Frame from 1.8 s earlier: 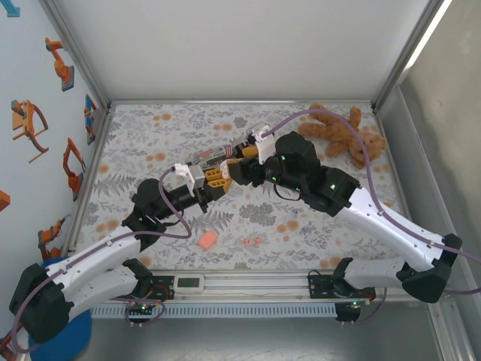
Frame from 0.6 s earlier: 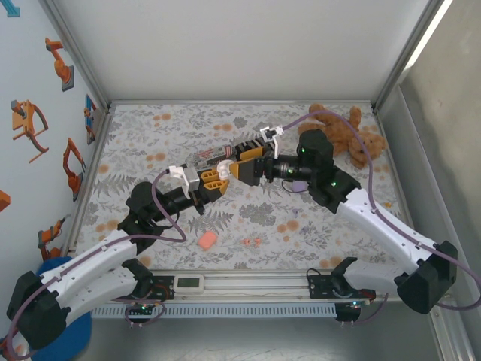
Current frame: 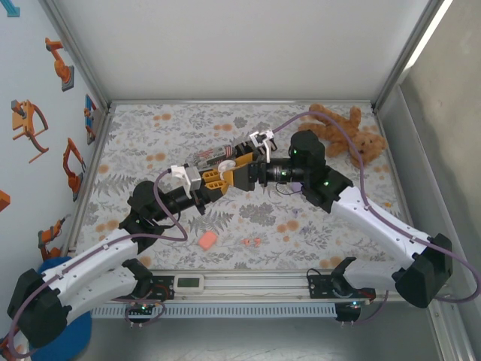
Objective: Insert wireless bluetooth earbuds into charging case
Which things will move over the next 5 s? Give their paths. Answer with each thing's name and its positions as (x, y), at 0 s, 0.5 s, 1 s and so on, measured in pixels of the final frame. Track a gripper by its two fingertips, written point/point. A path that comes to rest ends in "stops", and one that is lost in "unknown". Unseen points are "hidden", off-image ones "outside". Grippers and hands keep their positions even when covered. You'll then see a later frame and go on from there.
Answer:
white round charging case: (226, 169) (227, 169) (229, 173) (230, 173) (230, 173) (227, 176) (224, 179) (220, 179) (212, 179) (208, 182) (205, 185)
robot's left gripper: (227, 177)/(229, 181) (228, 176)/(230, 181) (228, 177)/(230, 181) (229, 177)/(231, 181) (229, 177)/(231, 181) (226, 179)/(228, 183) (222, 182)/(224, 186) (217, 182)/(220, 185) (210, 182)/(213, 183) (197, 182)/(201, 182) (196, 188)/(200, 187)
robot's right gripper: (224, 173)/(231, 164) (224, 172)/(230, 163) (228, 173)/(234, 163) (229, 173)/(235, 163) (235, 173)/(244, 161) (251, 167)/(267, 157) (261, 178)/(282, 170) (267, 184)/(289, 176) (270, 184)/(293, 178) (268, 185)/(292, 179) (263, 184)/(287, 179)

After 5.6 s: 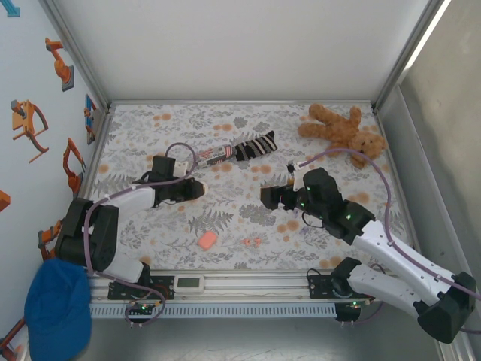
robot's left gripper: (202, 192)/(205, 191) (204, 194)/(207, 193) (201, 193)/(206, 192) (199, 189)/(205, 186) (182, 176)/(193, 176) (168, 180)/(182, 180) stops
robot's right gripper: (263, 187)/(287, 182) (263, 189)/(287, 184) (266, 189)/(290, 184) (272, 187)/(298, 181) (272, 179)/(298, 168) (280, 183)/(302, 166) (291, 184)/(312, 176) (289, 177)/(310, 172) (292, 179)/(313, 175) (296, 186)/(317, 182) (295, 191)/(316, 187)

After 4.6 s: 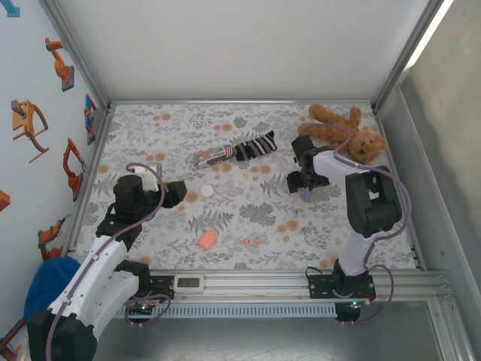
robot's left gripper: (169, 183)/(184, 182) (169, 184)/(184, 183) (169, 185)/(184, 184) (168, 185)/(183, 184) (168, 185)/(183, 184) (168, 185)/(183, 184) (168, 185)/(183, 184) (170, 183)/(185, 181) (180, 177)/(191, 176) (199, 178)/(206, 181) (213, 182)/(219, 187)
robot's right gripper: (296, 187)/(318, 183) (295, 191)/(316, 188) (296, 185)/(316, 184) (298, 188)/(317, 187) (299, 188)/(318, 187) (298, 187)/(316, 186) (301, 187)/(314, 187) (299, 179)/(311, 177) (263, 174)/(272, 164) (242, 191)/(246, 176) (236, 191)/(239, 176)

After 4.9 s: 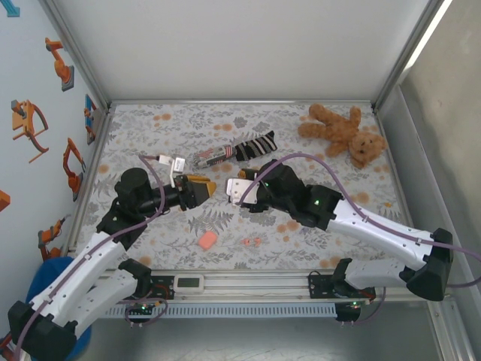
robot's left gripper: (210, 181)/(216, 185) (223, 183)/(228, 188) (231, 185)/(236, 190) (236, 188)/(239, 190) (235, 186)/(236, 188) (223, 191)/(225, 194) (224, 196)/(225, 201) (225, 198)/(226, 203) (224, 199)/(226, 204) (223, 200)/(225, 205) (221, 199)/(222, 204)
robot's right gripper: (237, 191)/(240, 176) (234, 190)/(237, 175) (233, 191)/(236, 175) (234, 190)/(236, 175) (233, 192)/(238, 169) (244, 203)/(253, 175) (234, 210)/(242, 184) (231, 198)/(241, 176) (232, 188)/(242, 167) (234, 183)/(245, 163) (246, 172)/(261, 157)

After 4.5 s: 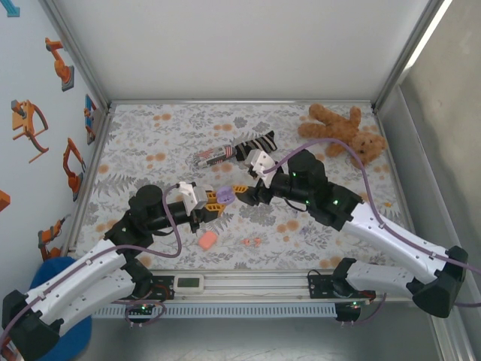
purple round charging case: (225, 196) (223, 196) (221, 196) (219, 196) stops
robot's left gripper: (223, 200)/(225, 205) (220, 198)/(222, 204) (218, 198)/(220, 203) (217, 199)/(219, 205) (216, 200)/(218, 205) stops
robot's right gripper: (234, 183)/(245, 163) (247, 172)/(261, 157) (276, 174)/(291, 171) (288, 201)/(303, 202) (293, 209)/(305, 210) (292, 209)/(302, 210) (291, 208)/(301, 209) stops

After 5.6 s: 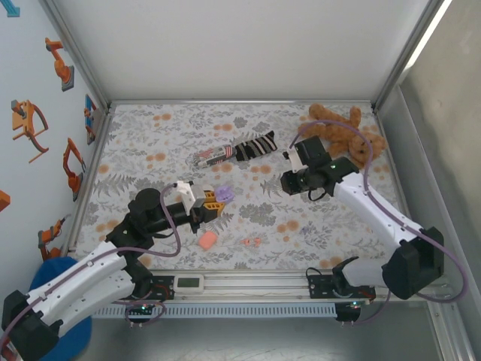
purple round charging case: (224, 194) (234, 194) stops
robot's left gripper: (223, 199)/(224, 203) (232, 199)/(233, 203) (235, 198)/(237, 203) stops
robot's right gripper: (284, 182)/(289, 181) (267, 175)/(271, 172) (249, 180)/(252, 175) (234, 186)/(237, 181) (230, 188)/(233, 183) (230, 190)/(233, 184) (231, 188)/(234, 183) (230, 189)/(233, 184) (230, 190)/(232, 185) (230, 193)/(232, 187) (228, 195)/(234, 183)

